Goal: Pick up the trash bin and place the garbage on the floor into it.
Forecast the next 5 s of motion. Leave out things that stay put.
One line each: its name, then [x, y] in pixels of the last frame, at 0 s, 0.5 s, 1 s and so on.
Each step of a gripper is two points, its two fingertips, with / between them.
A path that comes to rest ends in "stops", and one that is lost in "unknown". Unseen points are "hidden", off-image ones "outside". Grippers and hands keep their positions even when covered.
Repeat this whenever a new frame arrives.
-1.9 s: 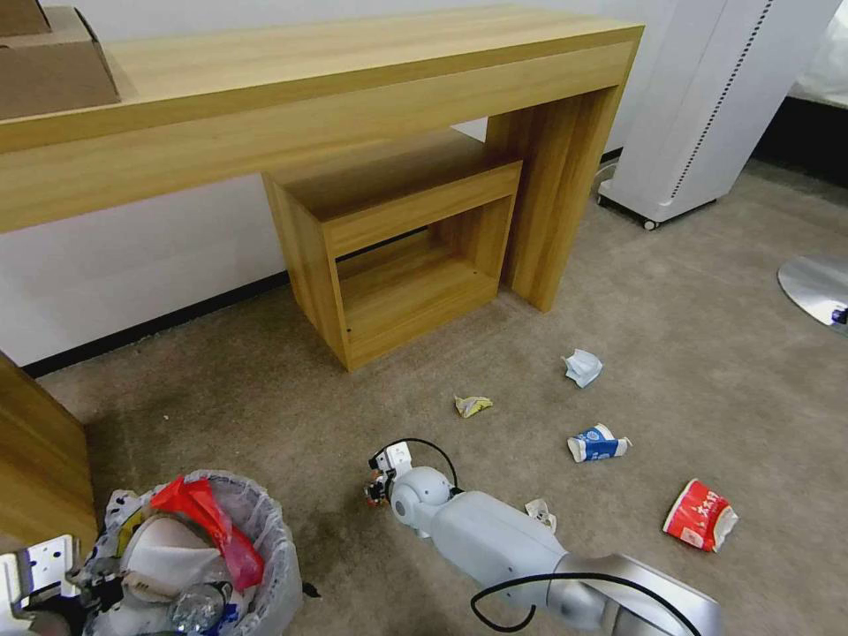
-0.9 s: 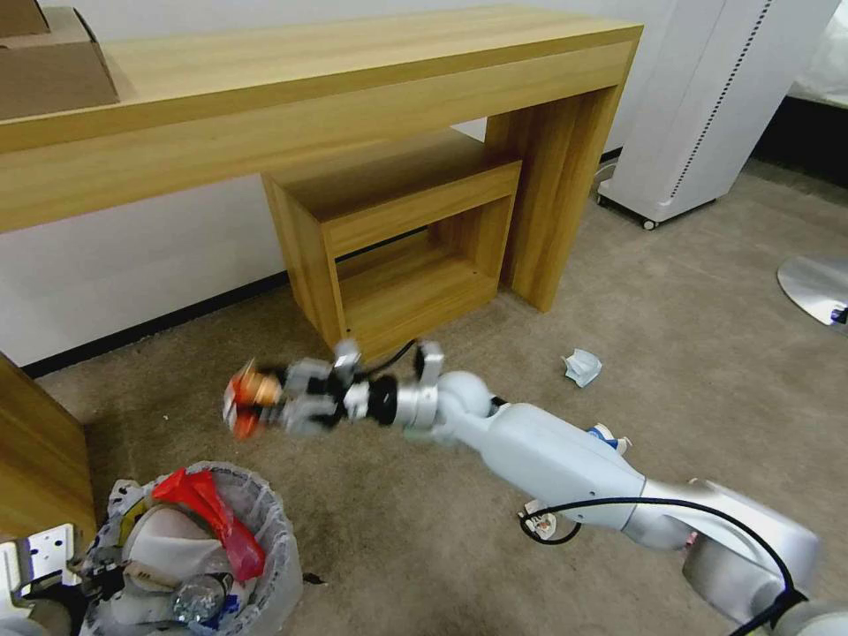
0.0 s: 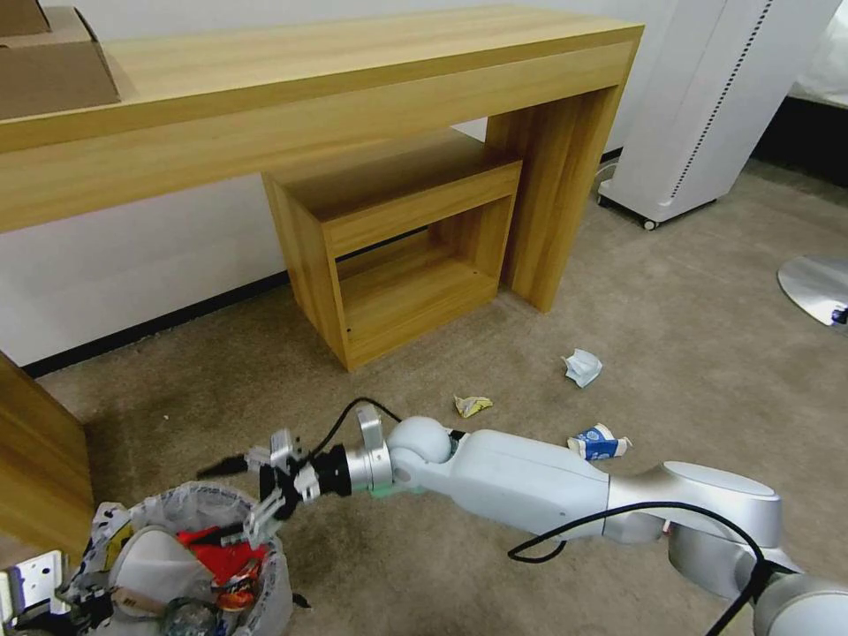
trash bin with plastic liner: [184, 571] [199, 575] [214, 579] [225, 583] [221, 588] [207, 590] [201, 594] [205, 597] [207, 598] [210, 597] [211, 587]
orange crumpled wrapper: [238, 588] [250, 597] [261, 605] [270, 614] [266, 621] [250, 617] [247, 624] [251, 628] [255, 630] [257, 628] [258, 614]
white crumpled carton: [538, 519] [538, 519] [538, 519] [538, 519] [538, 519] [538, 519] [538, 519] [538, 519] [538, 519] [540, 521] [500, 496]
robot's left gripper: [92, 593]/[93, 592] [113, 587]/[113, 587] [132, 582]/[133, 581] [144, 601]/[144, 601] [136, 604]/[136, 604] [111, 611]/[111, 610] [107, 618]/[107, 618] [115, 621]/[116, 621] [113, 622]/[114, 622] [126, 616]/[126, 616] [121, 612]/[121, 611]
robot's right gripper: [200, 480]/[193, 549] [397, 314]/[358, 337] [609, 338]/[557, 345] [660, 420]/[606, 421] [592, 471]/[550, 483] [558, 491]/[521, 509] [550, 497]/[513, 515] [552, 505]/[514, 523] [543, 506]/[509, 522] [535, 507]/[517, 515] [532, 508]/[531, 508]

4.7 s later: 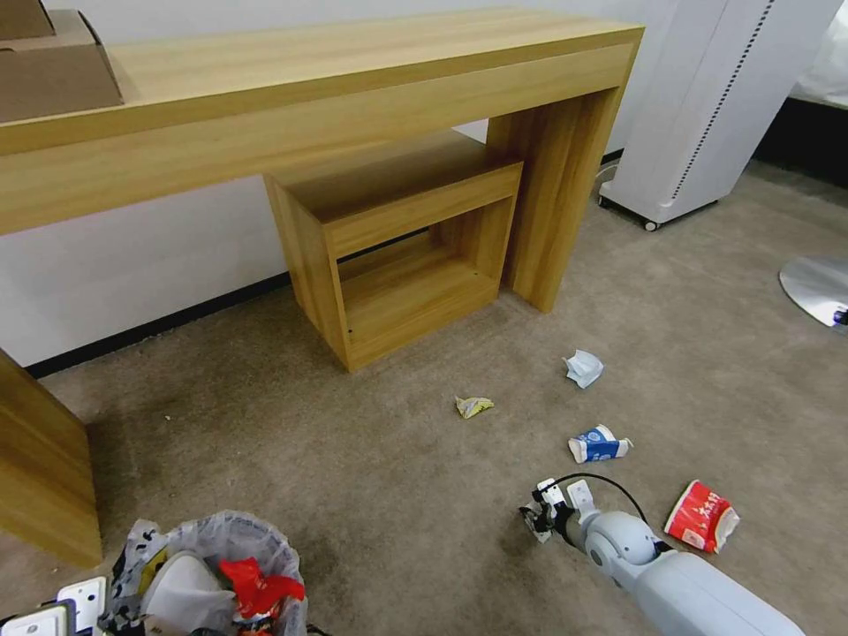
trash bin with plastic liner: [212, 596] [210, 581] [208, 565] [207, 552] [208, 547] [207, 544] [206, 550] [220, 546] [232, 538] [237, 524] [238, 504]
orange crumpled wrapper: [257, 627] [258, 606] [259, 585] [260, 567] [261, 561] [260, 559] [259, 567] [271, 564] [282, 550] [287, 530] [289, 506]
white crumpled carton: [541, 522] [472, 478] [404, 434] [335, 411] [261, 475] [227, 516] [238, 527] [254, 518] [259, 506] [266, 485] [260, 466]
robot's left gripper: [123, 615]/[123, 614] [118, 610]/[119, 610] [114, 577]/[115, 577] [133, 540]/[133, 540] [136, 542]/[136, 541] [129, 543]/[130, 543] [125, 546]/[125, 545] [149, 534]/[149, 534] [160, 525]/[161, 525] [166, 514]/[167, 514] [165, 489]/[166, 489]
robot's right gripper: [534, 508]/[523, 513] [528, 495]/[528, 495] [449, 348]/[449, 348] [309, 383]/[309, 383] [171, 471]/[171, 471] [181, 478]/[173, 494] [226, 313]/[195, 344] [481, 264]/[449, 282] [636, 351]/[589, 363] [739, 435]/[673, 432] [736, 474]/[667, 463]

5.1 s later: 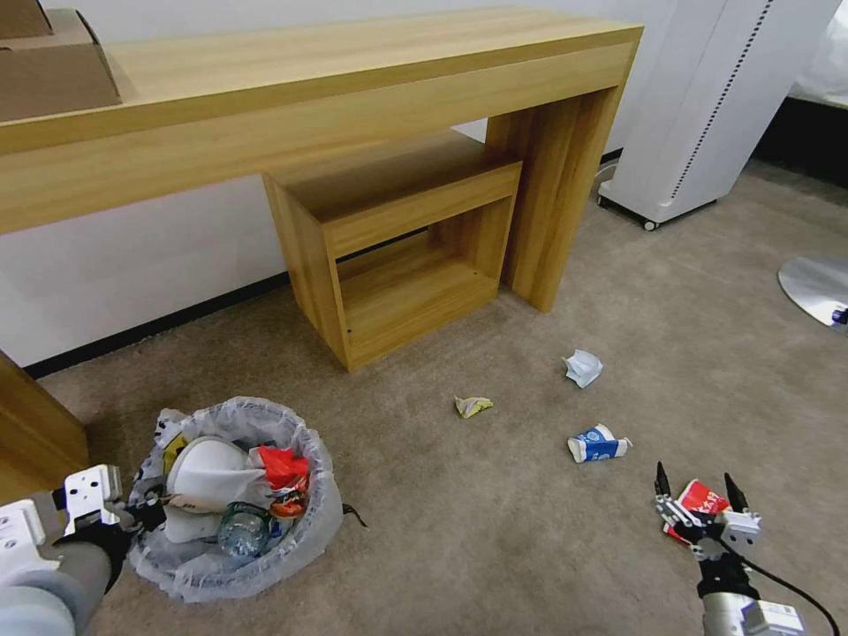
trash bin with plastic liner: [238, 500] [231, 509] [231, 518] [234, 523] [238, 525] [241, 528] [244, 530] stops
orange crumpled wrapper: [289, 501] [281, 507] [280, 517] [282, 524] [287, 525] [290, 528] [293, 531] [295, 532] [295, 533] [294, 538] [293, 541]
white crumpled carton: [258, 462] [250, 469] [251, 476] [255, 482] [260, 483] [263, 487] [265, 489] stops
red paper cup: [700, 517] [700, 517] [691, 511] [671, 497] [637, 475] [629, 481] [644, 500] [662, 515] [692, 526] [706, 529] [706, 529]
yellow crumpled carton: [473, 405] [473, 405] [465, 405] [448, 404] [419, 404] [407, 415] [413, 430] [424, 443] [445, 453] [456, 453] [456, 453]
robot's left gripper: [161, 490]/[162, 489] [151, 504]/[152, 504] [147, 511]/[147, 511] [152, 510]/[153, 510] [159, 516]/[159, 516] [162, 521]/[162, 521] stops
robot's right gripper: [732, 477]/[663, 465] [719, 502]/[652, 490] [722, 504]/[653, 494] [723, 504]/[653, 494] [726, 493]/[654, 482] [718, 494]/[647, 486] [718, 485]/[647, 477] [712, 479]/[642, 473] [711, 477]/[640, 471] [734, 471]/[660, 460] [729, 455]/[660, 442]

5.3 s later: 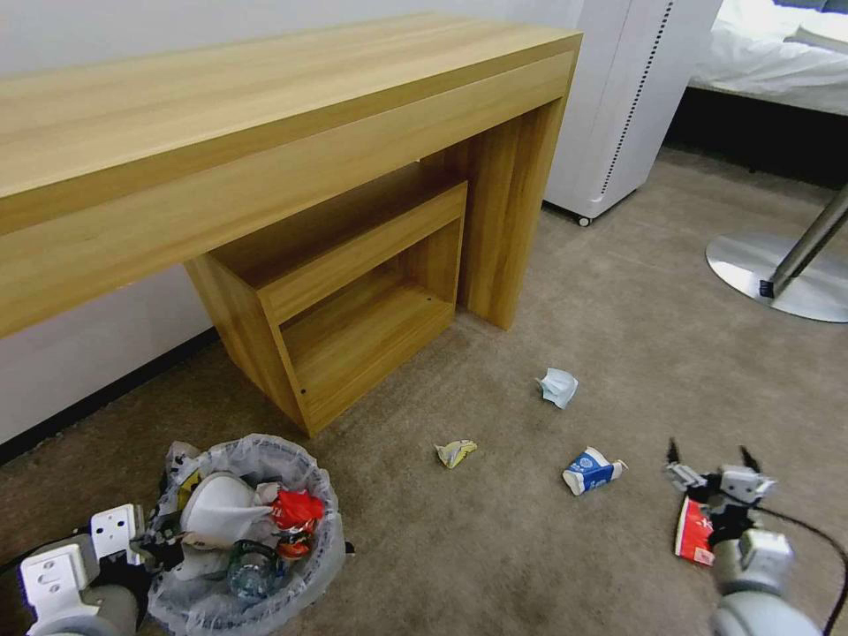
trash bin with plastic liner: [248, 535] [253, 537] [256, 540] [258, 544] [262, 550] [264, 554] [261, 551] [252, 534] [277, 538] [303, 543] [310, 544]
orange crumpled wrapper: [295, 541] [301, 542] [302, 548] [303, 555] [306, 564] [306, 568] [303, 566] [298, 539] [324, 545] [349, 551] [357, 555]
white crumpled carton: [268, 496] [274, 497] [276, 502] [278, 507] [282, 514] [282, 517] [281, 514] [274, 493] [301, 495] [327, 497] hidden
red paper cup: [706, 529] [706, 529] [706, 529] [706, 529] [706, 529] [706, 530] [710, 531] [661, 413] [507, 427] [353, 441] [288, 478]
robot's left gripper: [169, 526]/[170, 526] [177, 525]/[177, 525] [177, 527]/[178, 527] [184, 532]/[185, 532] [187, 539]/[187, 539] [188, 542]/[189, 542] [186, 539]/[186, 539] [178, 517]/[179, 517] [247, 522]/[248, 522] [250, 517]/[251, 516] [240, 518]/[240, 518]
robot's right gripper: [743, 451]/[671, 440] [801, 497]/[726, 477] [778, 508]/[711, 501] [778, 533]/[712, 524] [767, 544]/[705, 535] [745, 529]/[711, 524] [726, 518]/[726, 518] [680, 405]/[680, 405] [514, 298]/[514, 298] [357, 389]/[356, 389] [295, 461]/[295, 461]

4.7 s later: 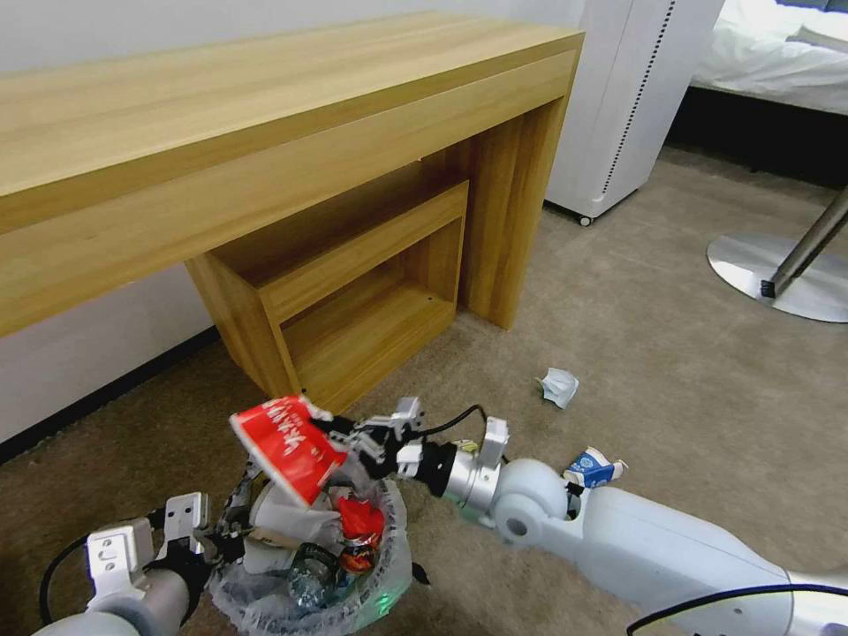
trash bin with plastic liner: [313, 545] [309, 544] [304, 542] [299, 542] [296, 546] [298, 548] stops
orange crumpled wrapper: [359, 554] [355, 556] [351, 557] [345, 557] [341, 563] [343, 566] [344, 570] [343, 576] [342, 582] [341, 579] [340, 574]
red paper cup: [292, 447] [286, 500] [288, 519] [293, 507] [290, 519] [293, 523] [295, 527] [296, 533] [298, 539] [298, 537] [297, 532]
yellow crumpled carton: [456, 453] [456, 453] [456, 453] [456, 453] hidden [456, 453] [456, 453] [456, 453] [456, 453] [461, 440] [468, 424]
robot's left gripper: [244, 518]/[245, 518] [239, 520]/[240, 520] [239, 526]/[239, 526] [233, 524]/[233, 524] [228, 522]/[228, 522] [233, 531]/[234, 531] [233, 534]/[233, 534] [232, 536]/[232, 536] [234, 542]/[235, 542] stops
robot's right gripper: [310, 421]/[310, 422] [295, 476]/[295, 476] [309, 484]/[300, 501] [327, 451]/[302, 499] [410, 296]/[367, 323] [517, 386]/[474, 391] [510, 425]/[469, 426] [493, 435]/[454, 436] [477, 446]/[439, 448] [480, 446]/[449, 448] [470, 441]/[461, 441]

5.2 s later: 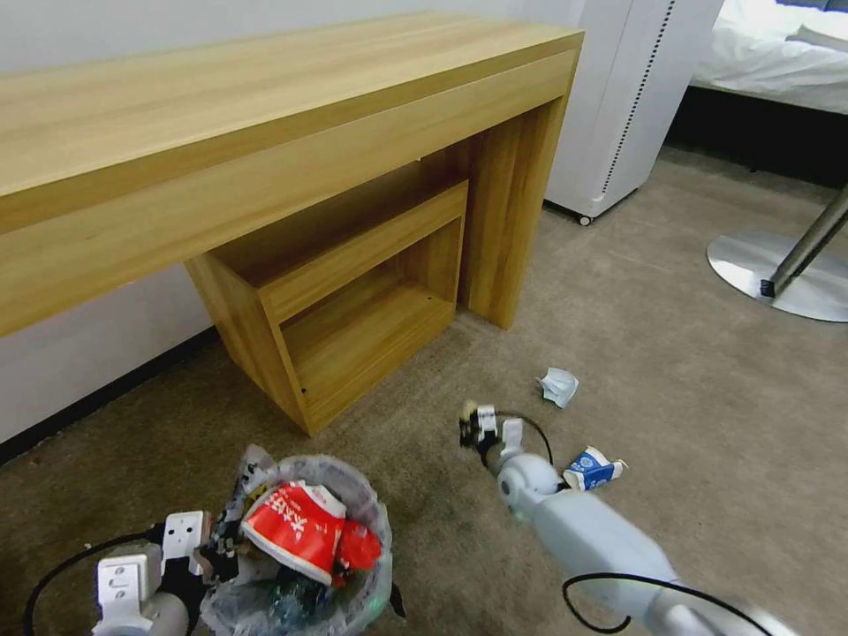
trash bin with plastic liner: [299, 553] [299, 553] [286, 548] [280, 543] [278, 545] [280, 550] [288, 550] [299, 558] [303, 553] [318, 553] [318, 556]
red paper cup: [297, 530] [298, 530] [283, 527] [277, 518] [276, 519] [278, 524] [288, 525] [300, 534] [303, 528] [316, 529] [316, 533]
yellow crumpled carton: [470, 417] [358, 359] [288, 466] [274, 510] [272, 538] [301, 570] [317, 578] [327, 592] [330, 583] [346, 585] [346, 590]
robot's left gripper: [234, 529]/[234, 529] [235, 528]/[235, 528] [219, 520]/[219, 520] [218, 526]/[219, 526] [211, 519]/[211, 519] [213, 529]/[214, 529] [222, 521]/[223, 521] [238, 533]/[238, 533] [238, 526]/[238, 526] [252, 525]/[253, 525] [255, 532]/[255, 532]
robot's right gripper: [459, 417]/[459, 417] [392, 339]/[392, 339] [270, 486]/[270, 486] [286, 542]/[286, 542] [284, 516]/[269, 548] [312, 465]/[282, 520] [445, 290]/[404, 310] [647, 350]/[594, 346] [689, 412]/[632, 404] [728, 455]/[668, 441] [686, 436]/[635, 422]

